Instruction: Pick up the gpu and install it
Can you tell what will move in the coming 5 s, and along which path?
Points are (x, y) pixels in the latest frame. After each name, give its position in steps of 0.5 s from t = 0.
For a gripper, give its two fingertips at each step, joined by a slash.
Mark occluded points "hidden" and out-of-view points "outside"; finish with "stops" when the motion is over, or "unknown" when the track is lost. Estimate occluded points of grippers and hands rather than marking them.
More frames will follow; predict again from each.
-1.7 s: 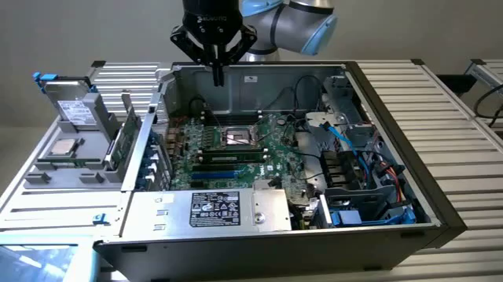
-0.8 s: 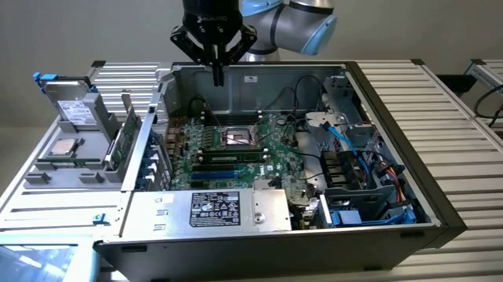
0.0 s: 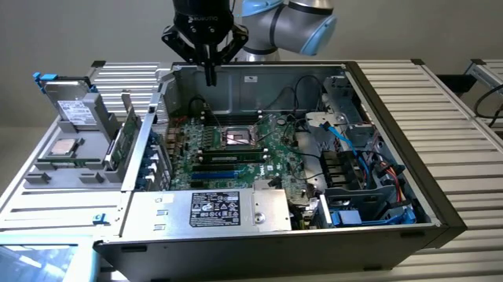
gripper: (212, 81)/(211, 81) (199, 82)/(198, 82) (185, 82)/(184, 82) (172, 82)/(171, 82) (159, 82)/(158, 82) (146, 83)/(145, 83) (133, 83)/(132, 83) (120, 84)/(119, 84) (111, 86)/(110, 86) (108, 87)/(107, 87) (107, 88)/(106, 88)

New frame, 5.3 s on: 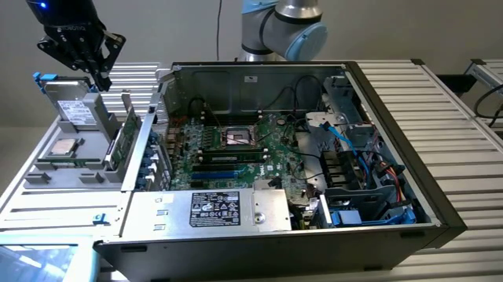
gripper: (107, 88)/(106, 88) (107, 88)/(105, 88) (112, 88)/(100, 88) (115, 89)/(94, 90) (112, 94)/(91, 94) (113, 98)/(93, 98) (115, 102)/(95, 102) (116, 106)/(96, 106) (118, 110)/(98, 110) (119, 114)/(99, 114) (119, 118)/(100, 117)

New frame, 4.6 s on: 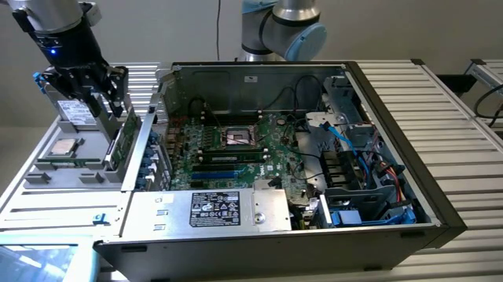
gripper: (119, 115)/(99, 114) (120, 118)/(100, 118) (121, 122)/(102, 122) (122, 125)/(103, 125) (123, 129)/(104, 128) (125, 132)/(106, 132) (126, 135)/(107, 134) (127, 137)/(108, 137) (128, 140)/(110, 140) stops

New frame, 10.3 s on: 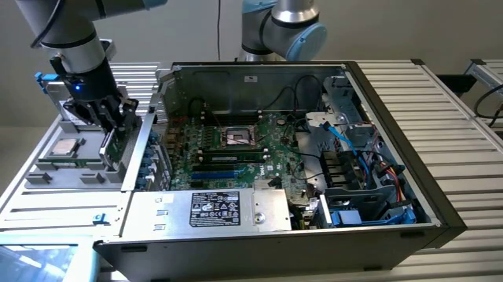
green graphics card: (117, 134) (113, 127) (109, 120) (106, 113) (102, 105) (96, 94) (100, 87) (106, 82) (112, 77) (118, 72) (130, 68)
gripper: (121, 137)/(113, 137) (118, 130)/(109, 129) (114, 122)/(105, 121) (110, 113)/(101, 113) (106, 104)/(96, 104) (101, 94)/(91, 94) (100, 84)/(89, 84) (104, 76)/(93, 75) (113, 71)/(102, 71) (124, 67)/(112, 67) (136, 64)/(125, 64)

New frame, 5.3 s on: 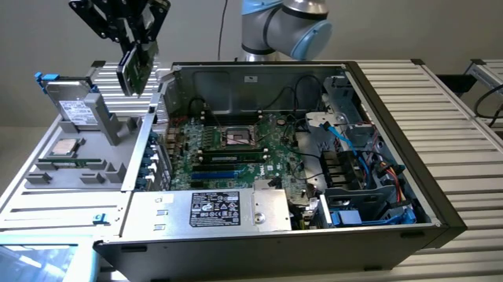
green graphics card: (138, 67) (150, 65) (163, 64) (177, 63) (190, 63) (204, 63) (214, 64) (223, 64) (232, 65) (239, 66) (246, 67)
gripper: (144, 62)/(133, 62) (157, 60)/(146, 59) (171, 58)/(159, 57) (184, 57)/(173, 57) (197, 57)/(186, 56) (211, 57)/(199, 56) (221, 58)/(210, 58) (230, 60)/(218, 59) (239, 60)/(227, 59) (246, 60)/(235, 59) (249, 62)/(238, 61)

